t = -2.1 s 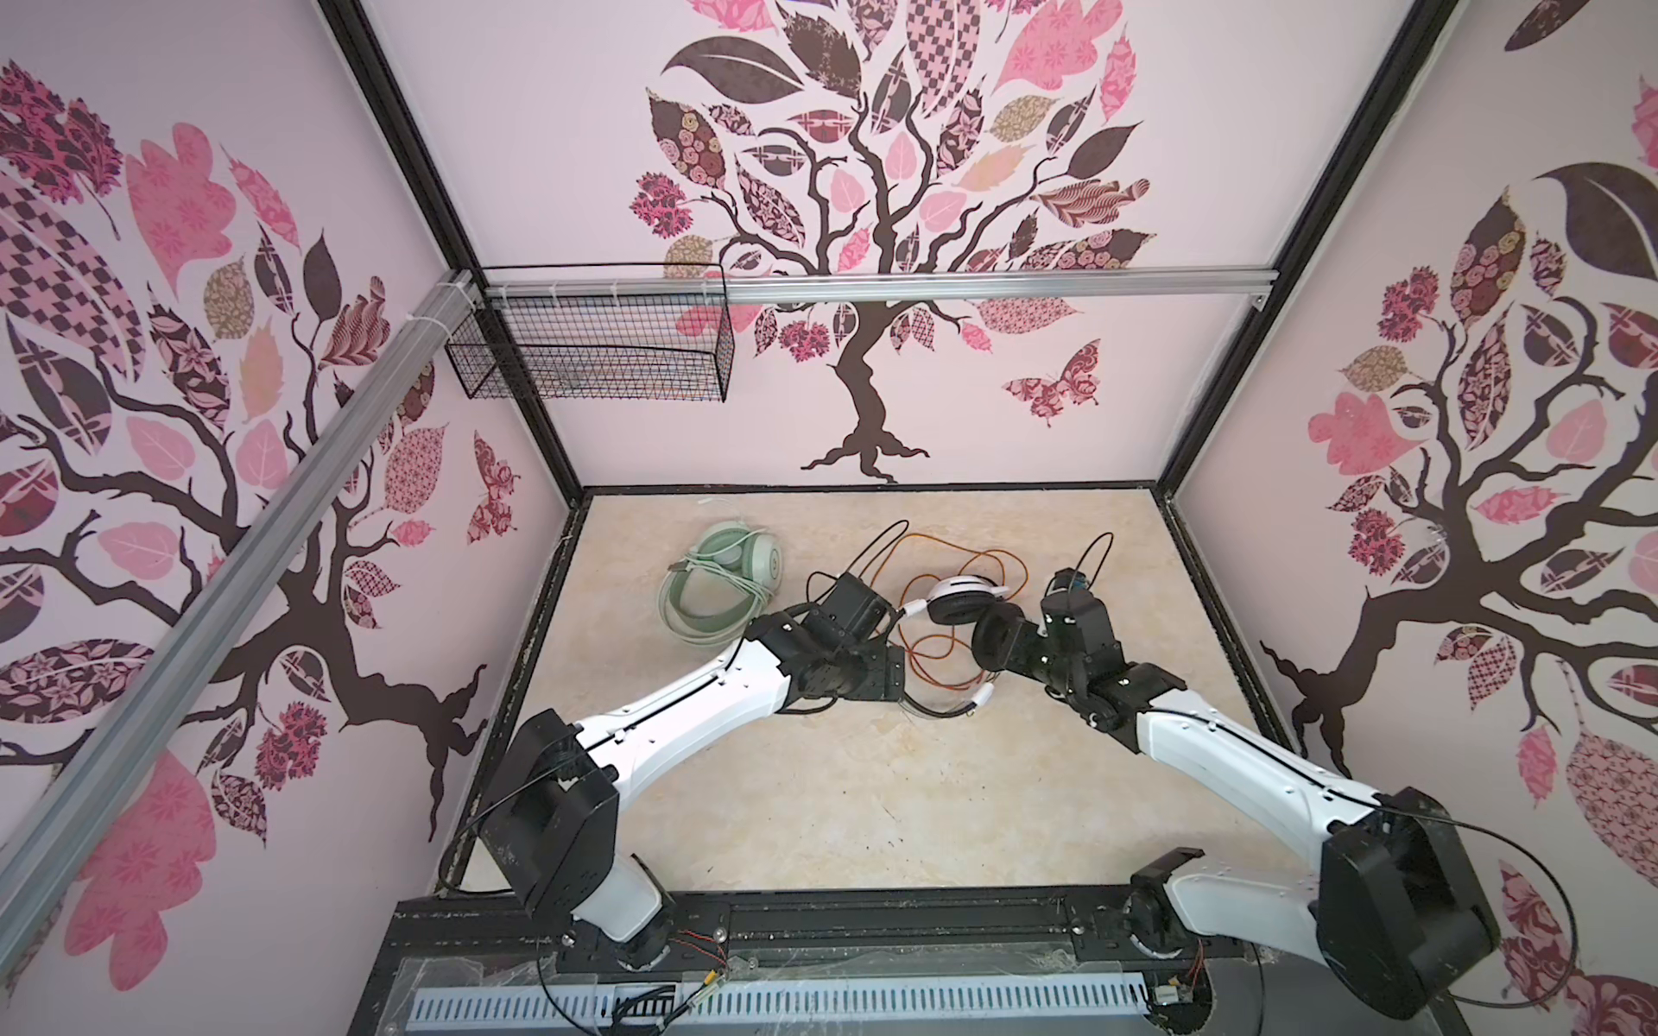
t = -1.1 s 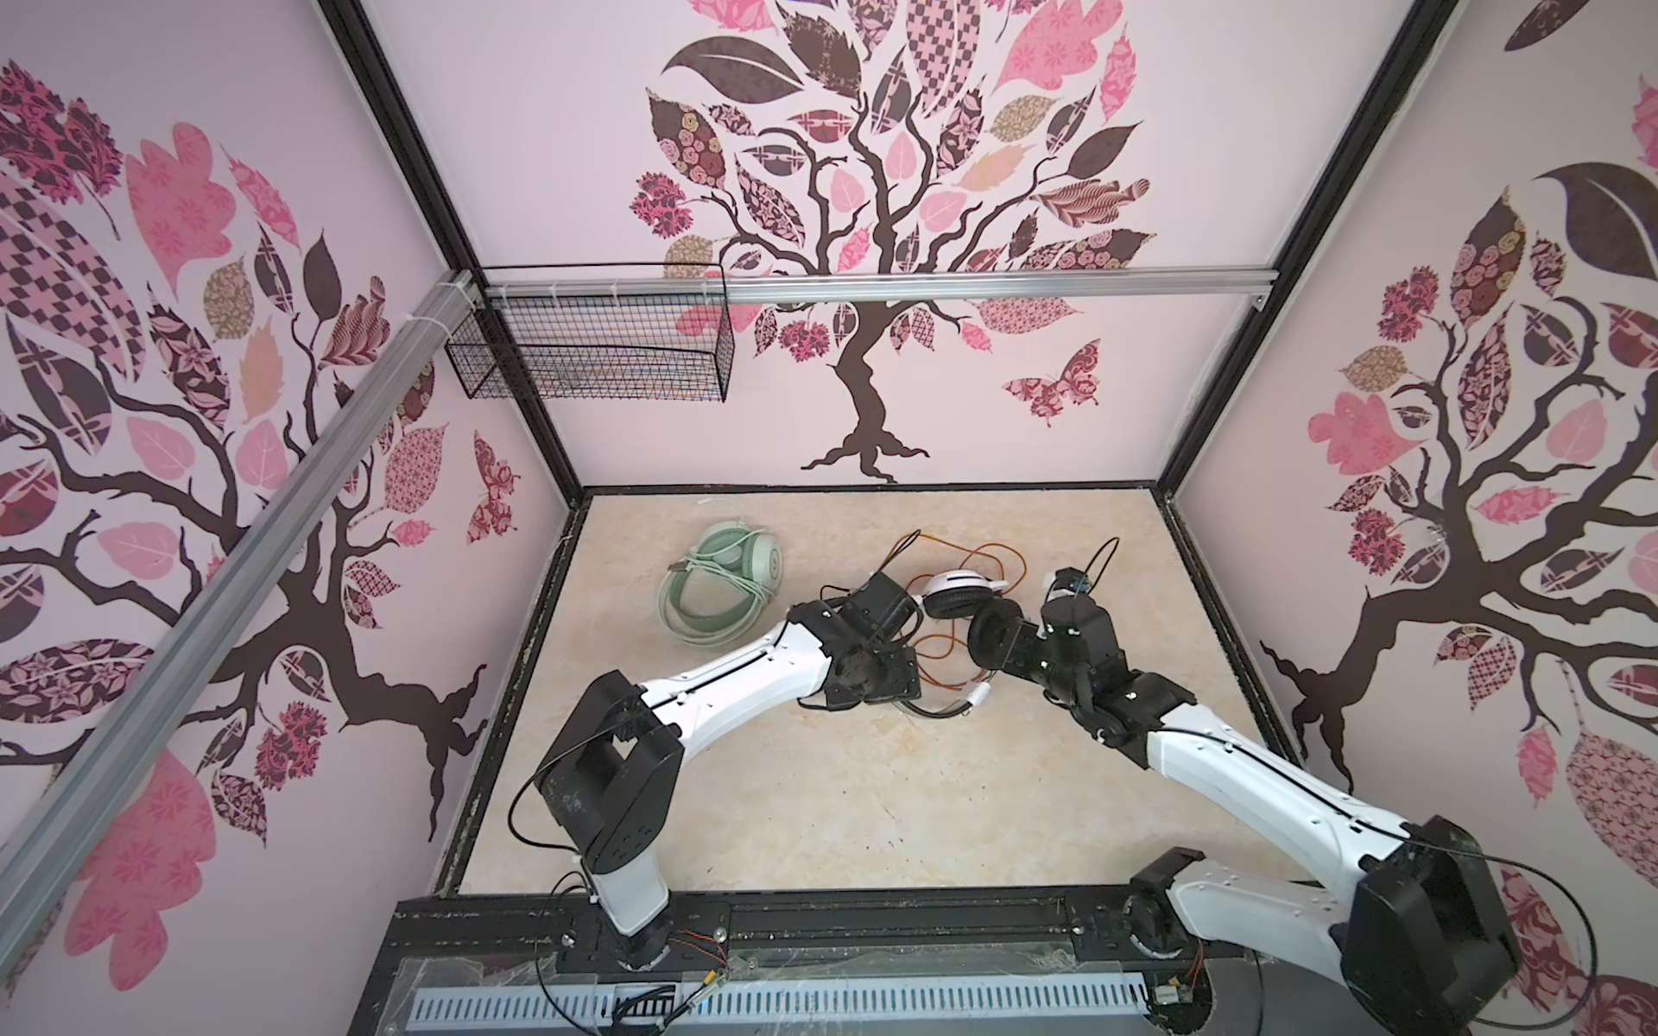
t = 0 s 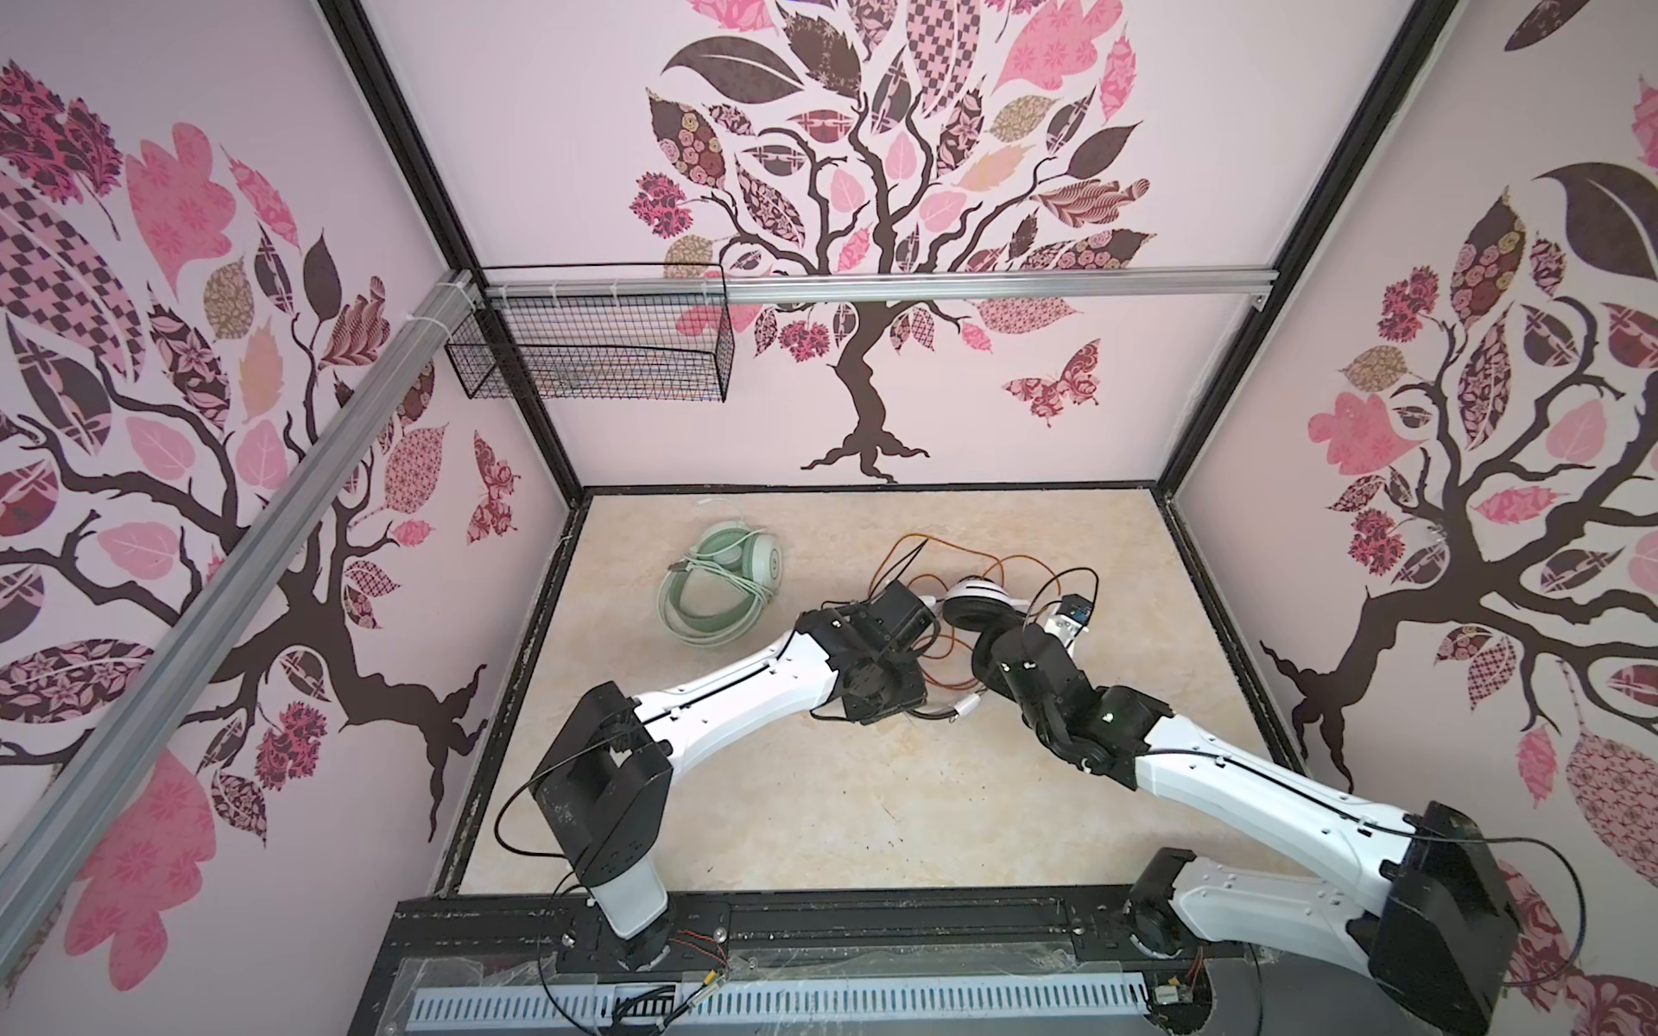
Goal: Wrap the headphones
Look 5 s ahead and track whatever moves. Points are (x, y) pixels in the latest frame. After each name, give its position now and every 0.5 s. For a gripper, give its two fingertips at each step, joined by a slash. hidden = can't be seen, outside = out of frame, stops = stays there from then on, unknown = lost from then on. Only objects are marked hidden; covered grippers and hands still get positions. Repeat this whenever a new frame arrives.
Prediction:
white and black headphones with red cable: (966, 637) (965, 639) (934, 620) (896, 596) (870, 554) (850, 502) (857, 501) (835, 485) (814, 468) (815, 453) (821, 446)
robot's left gripper: (890, 708)/(918, 699) (890, 693)/(892, 693) (820, 683)/(821, 683) (782, 658)/(783, 658) (742, 610)/(743, 610) (735, 567)/(737, 566) (746, 578)/(748, 577) (721, 584)/(723, 582) (709, 567)/(710, 566) (715, 549)/(717, 547) (722, 539)/(724, 538)
robot's right gripper: (998, 643)/(1020, 654) (983, 644)/(1008, 654) (1027, 588)/(1069, 592) (1009, 657)/(1033, 676) (977, 639)/(1009, 644) (969, 648)/(999, 652) (960, 664)/(988, 660) (950, 640)/(981, 629) (935, 645)/(961, 634) (903, 635)/(929, 617) (898, 609)/(899, 608)

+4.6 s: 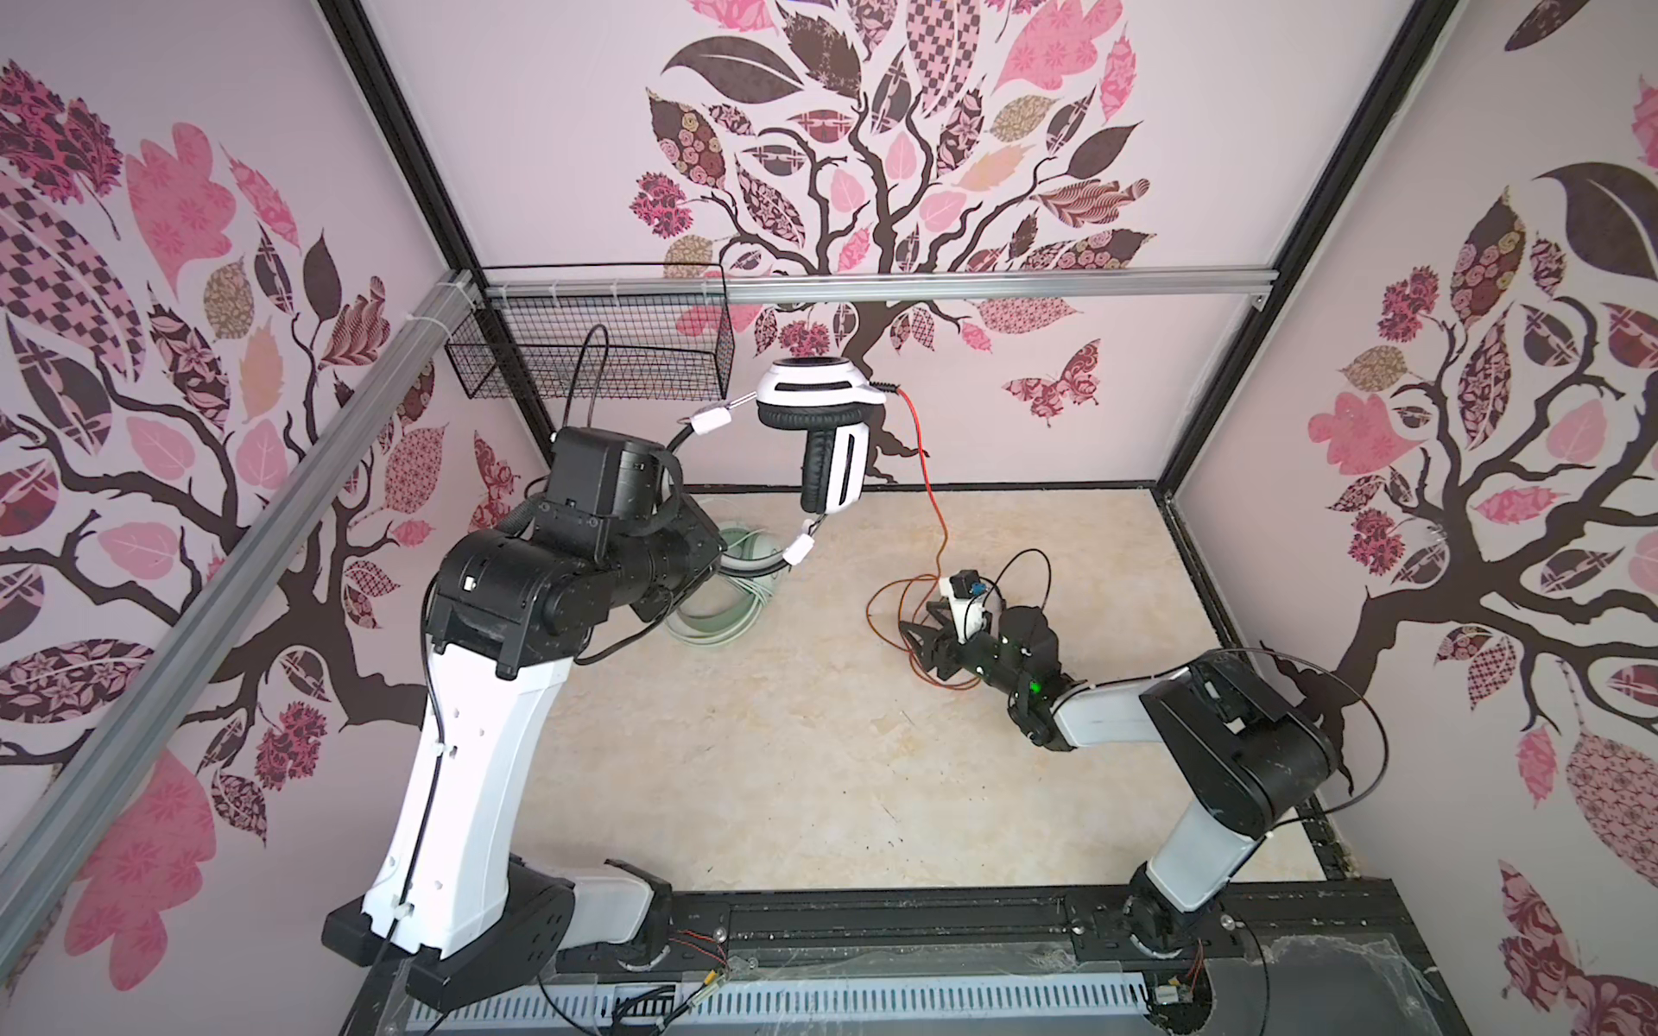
white and black headphones with red cable: (816, 451) (821, 445) (829, 481) (839, 529) (851, 534) (852, 568) (901, 657) (938, 731) (937, 708) (932, 667) (927, 627)
robot's left gripper: (716, 548)/(718, 546) (722, 538)/(724, 536) (728, 550)/(729, 549) (739, 577)/(740, 576) (748, 567)/(749, 567) (740, 580)/(742, 579) (780, 651)/(781, 651) (828, 709)/(830, 709) (829, 723)/(831, 723) (838, 721)/(840, 722) (793, 637)/(794, 637)
robot's right gripper: (899, 625)/(925, 607) (900, 610)/(902, 609) (941, 638)/(942, 637) (960, 682)/(961, 682) (953, 698)/(954, 697) (969, 693)/(970, 692) (968, 608)/(969, 607) (971, 574)/(973, 573) (988, 590)/(989, 589) (978, 632)/(982, 631) (979, 700)/(1007, 681)

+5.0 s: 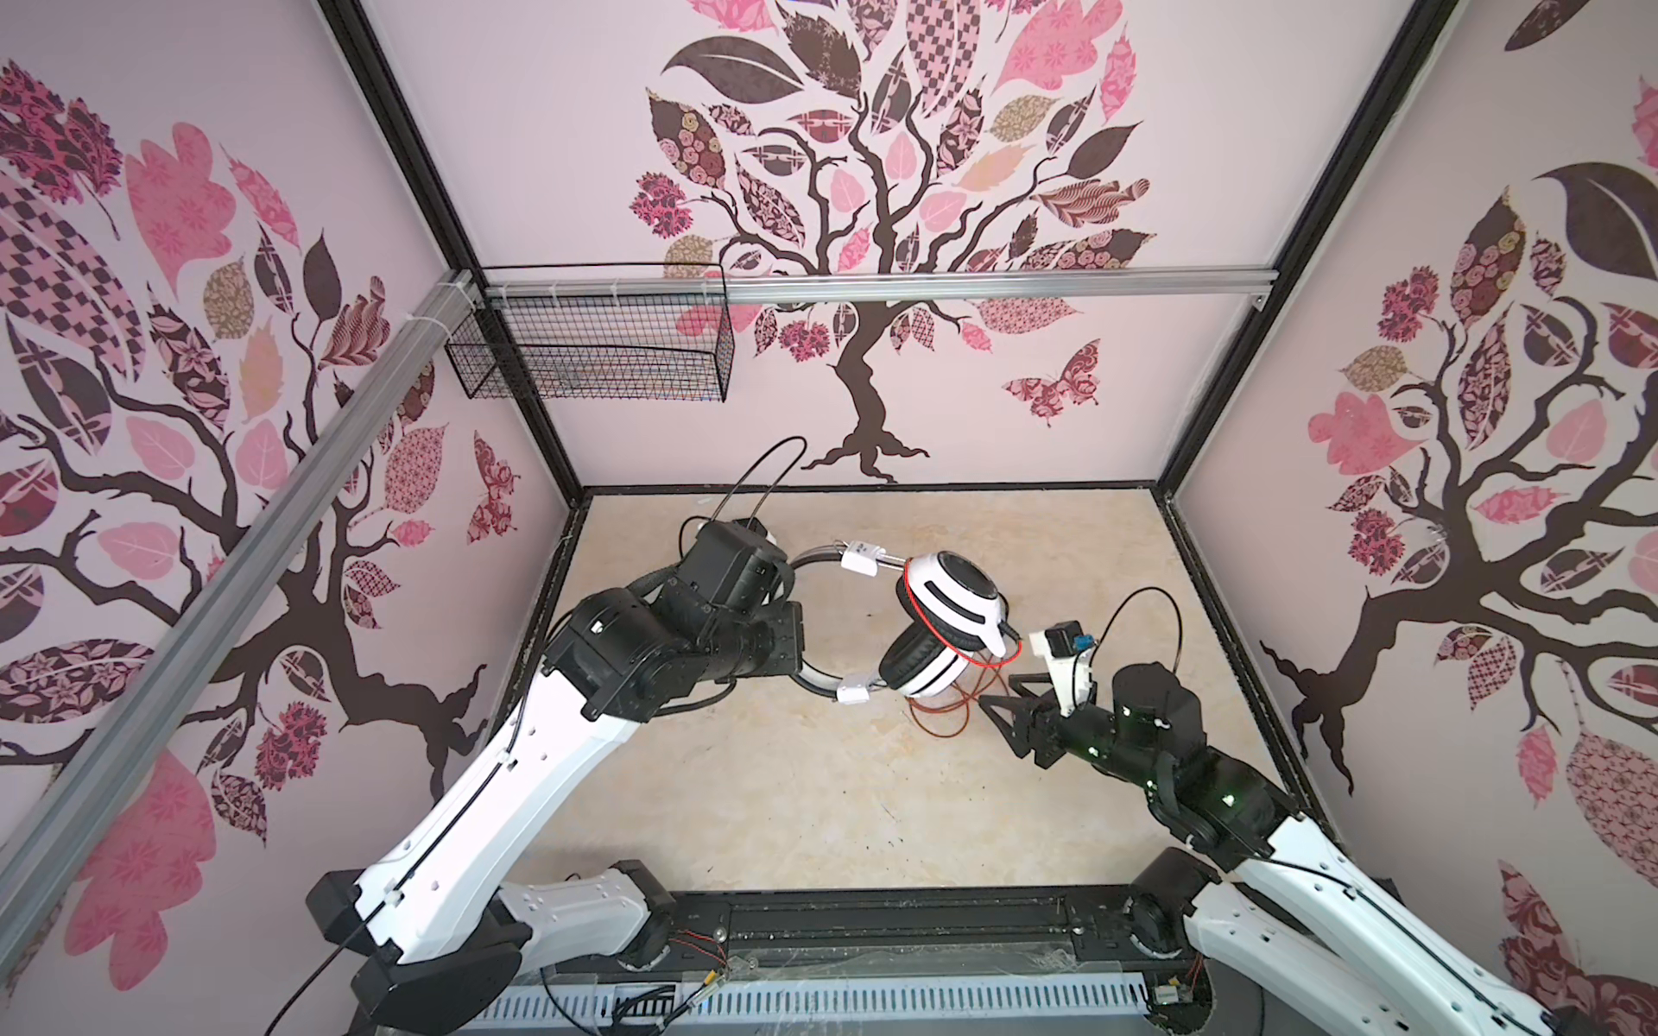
white and black headphones with red cable: (927, 627) (925, 595) (927, 566) (917, 534) (883, 556) (845, 639) (869, 712) (900, 698) (906, 637) (896, 587) (887, 536)
robot's left gripper: (793, 637)/(794, 637) (779, 615)/(781, 615) (784, 589)/(786, 589) (765, 552)/(767, 552) (768, 570)/(770, 570) (714, 642)/(716, 642) (762, 697)/(764, 698) (781, 705)/(783, 705) (761, 608)/(763, 608) (722, 565)/(724, 565) (724, 558)/(727, 558)
robot's right gripper: (979, 700)/(1007, 681) (965, 731)/(991, 718) (960, 725)/(981, 713) (938, 745)/(940, 744) (883, 829)/(884, 827) (917, 751)/(918, 749) (951, 631)/(952, 630) (945, 640)/(959, 628) (891, 693)/(912, 673) (906, 743)/(913, 737) (911, 782)/(911, 782)

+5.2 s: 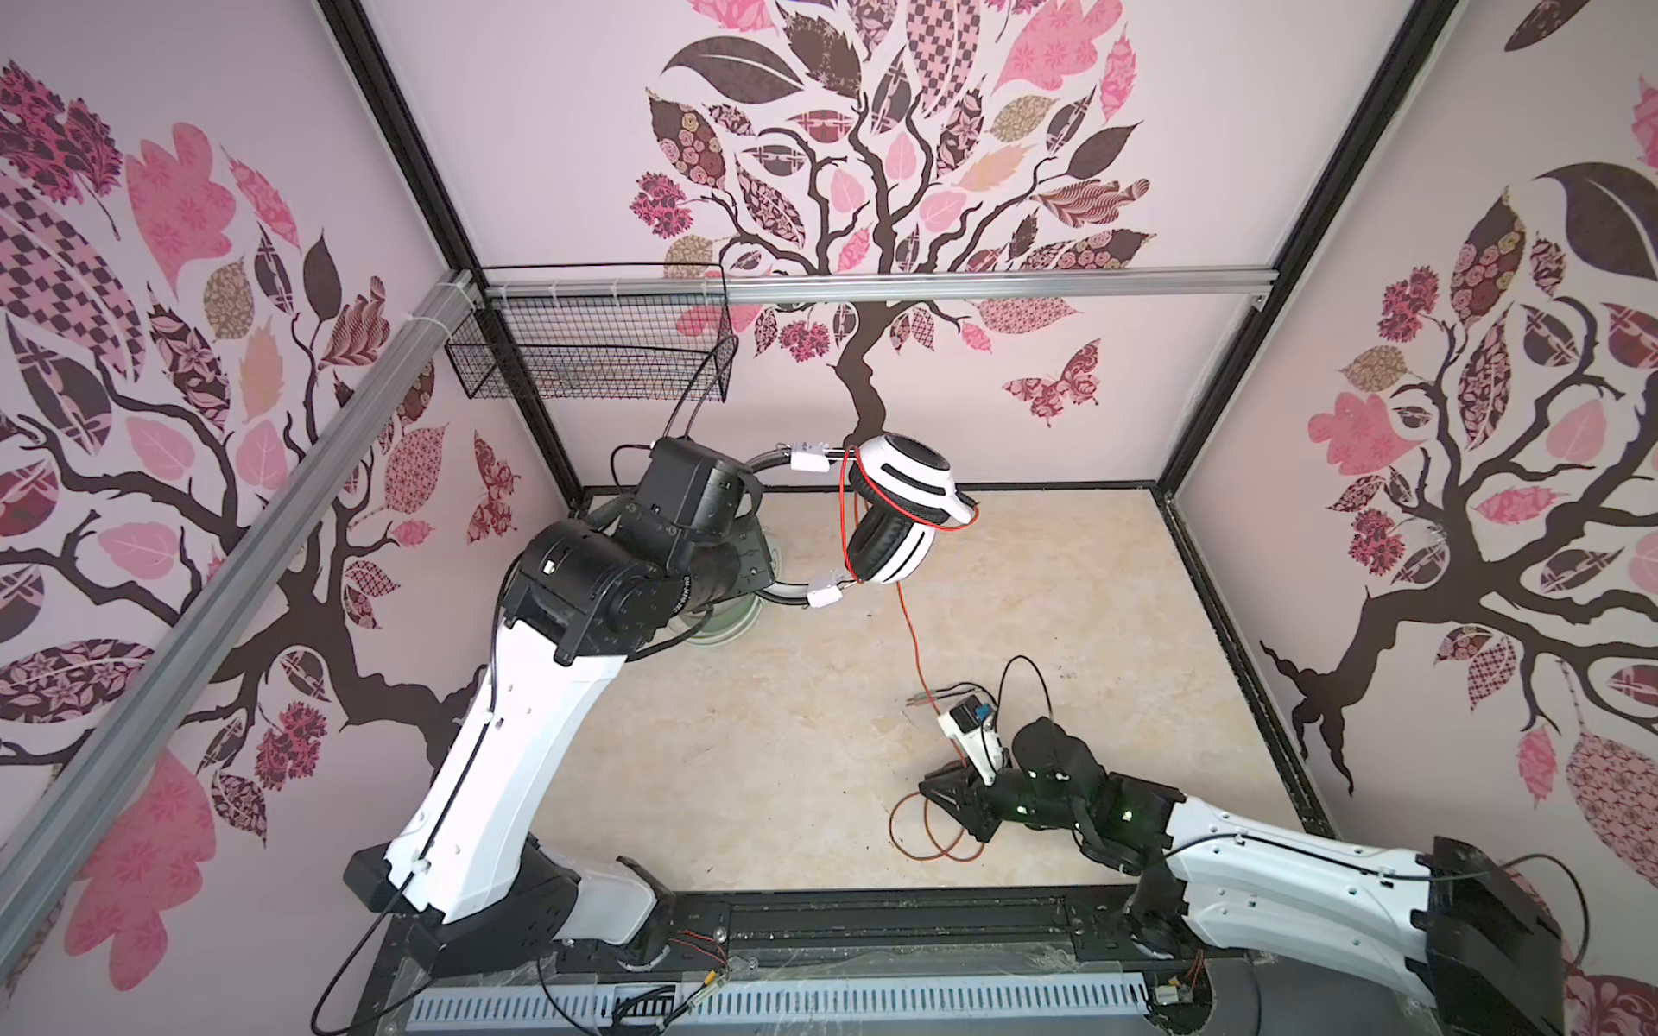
white and black headphones with red cable: (883, 515) (885, 515) (886, 518) (886, 518) (886, 520) (863, 498) (828, 534) (821, 610) (848, 681) (881, 726) (893, 741)
robot's left gripper: (744, 554)/(746, 553) (749, 554)/(751, 553) (749, 560)/(751, 560) (748, 560)/(750, 560) (747, 561)/(749, 560) (741, 545)/(743, 545) (713, 562)/(714, 561) (698, 623)/(700, 622) (713, 667)/(715, 667) (759, 715)/(761, 716) (771, 736)/(773, 737)
robot's right gripper: (919, 790)/(925, 783) (913, 804)/(928, 786) (902, 752)/(925, 724) (926, 754)/(951, 730) (942, 755)/(943, 754) (922, 806)/(923, 805) (884, 891)/(884, 889) (920, 778)/(921, 776) (938, 672)/(939, 670) (979, 567)/(980, 566) (909, 567)/(909, 566)

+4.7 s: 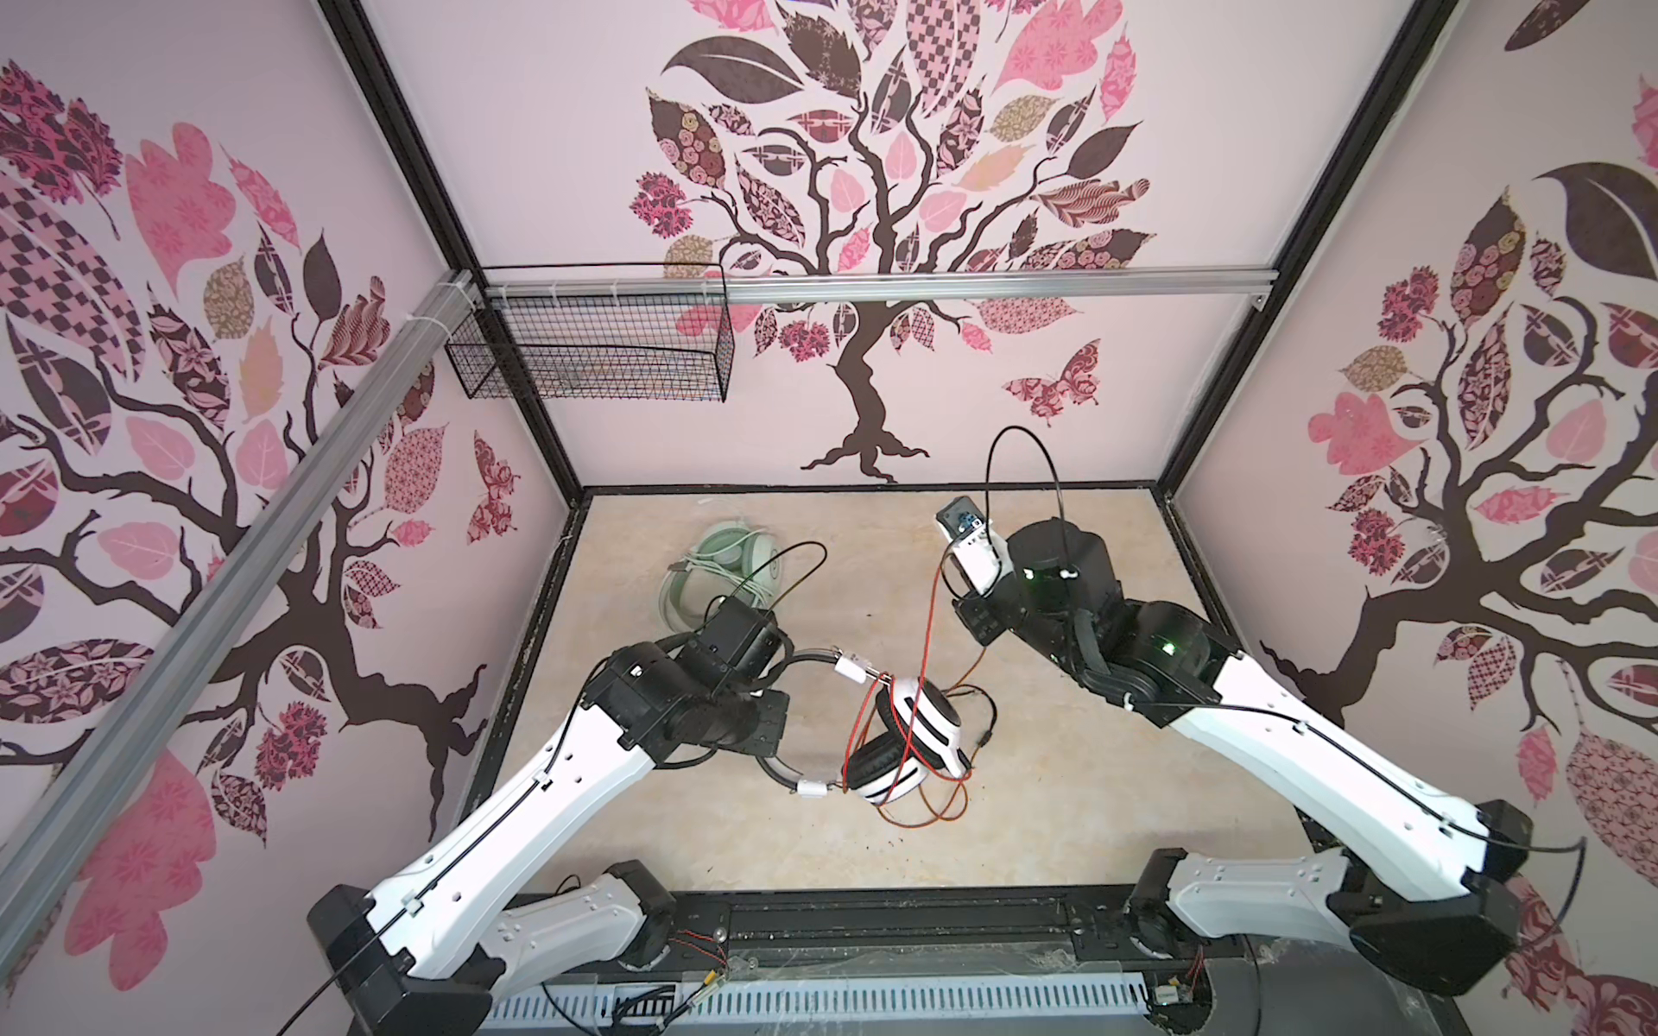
white and black headphones with red cable: (891, 738) (895, 744) (894, 745) (890, 727) (881, 644) (873, 562) (878, 551) (878, 545) (870, 531) (826, 469) (792, 538)
robot's left gripper: (767, 726)/(769, 726) (774, 738)/(776, 739) (785, 738)/(786, 738) (762, 734)/(764, 734) (732, 625)/(734, 624) (737, 581)/(739, 581) (741, 565)/(743, 565) (741, 559)/(743, 559) (735, 544)/(737, 544) (709, 521)/(710, 520) (662, 574)/(664, 573)
robot's right gripper: (956, 556)/(957, 555) (867, 602)/(868, 600) (909, 517)/(910, 516) (935, 567)/(936, 567) (873, 667)/(881, 657) (940, 686)/(967, 659) (905, 704)/(933, 684) (874, 692)/(891, 676) (904, 732)/(905, 731) (883, 786)/(884, 785) (890, 777)/(891, 775)

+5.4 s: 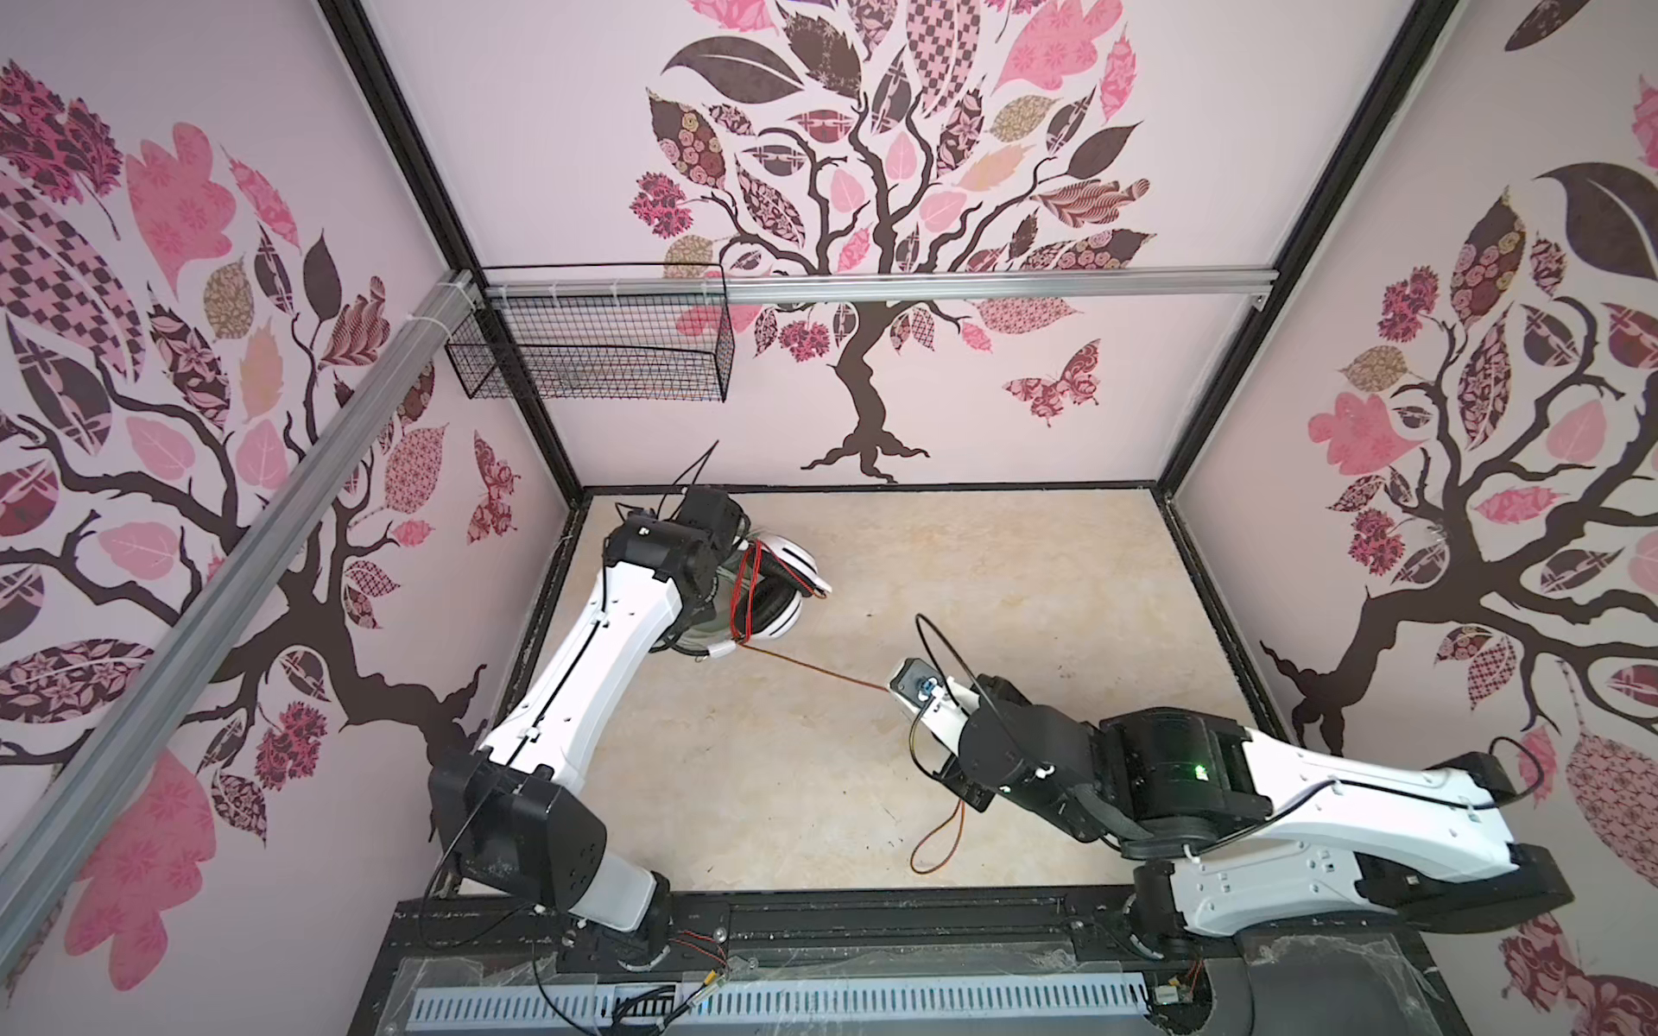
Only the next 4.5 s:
white and black headphones with red cable: (764, 593) (826, 665) (878, 709) (889, 639) (900, 602) (886, 559) (868, 523) (871, 524) (855, 540) (832, 624)
robot's left gripper: (649, 618)/(651, 617) (723, 673)/(725, 674) (745, 698)/(747, 698) (733, 632)/(735, 633) (755, 572)/(758, 572) (726, 537)/(728, 537) (745, 556)/(747, 555) (775, 573)/(776, 572) (744, 577)/(745, 576) (713, 602)/(715, 602)
robot's right gripper: (921, 709)/(922, 707) (948, 582)/(950, 580) (952, 580)/(954, 578) (901, 626)/(912, 617) (886, 626)/(894, 620) (907, 685)/(908, 684) (888, 776)/(889, 774) (885, 791)/(886, 790) (881, 802)/(882, 799) (920, 696)/(921, 694)

